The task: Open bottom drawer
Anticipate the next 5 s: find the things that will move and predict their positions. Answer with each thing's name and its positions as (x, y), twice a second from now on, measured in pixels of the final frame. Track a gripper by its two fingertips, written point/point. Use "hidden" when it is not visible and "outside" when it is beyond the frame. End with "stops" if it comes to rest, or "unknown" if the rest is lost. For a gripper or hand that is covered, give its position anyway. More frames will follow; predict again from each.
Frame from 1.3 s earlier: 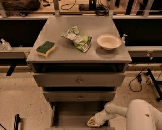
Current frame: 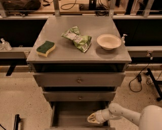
robot gripper: (88, 119)/(88, 121) (88, 119)/(88, 120) (89, 121)/(90, 122) (90, 123)/(91, 124) stops

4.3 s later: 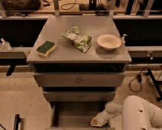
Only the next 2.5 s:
robot gripper: (91, 124)/(91, 125) (91, 124)/(91, 125) (91, 124)/(91, 125) (91, 124)/(92, 125) (93, 124)/(93, 125) (94, 123)/(95, 125)

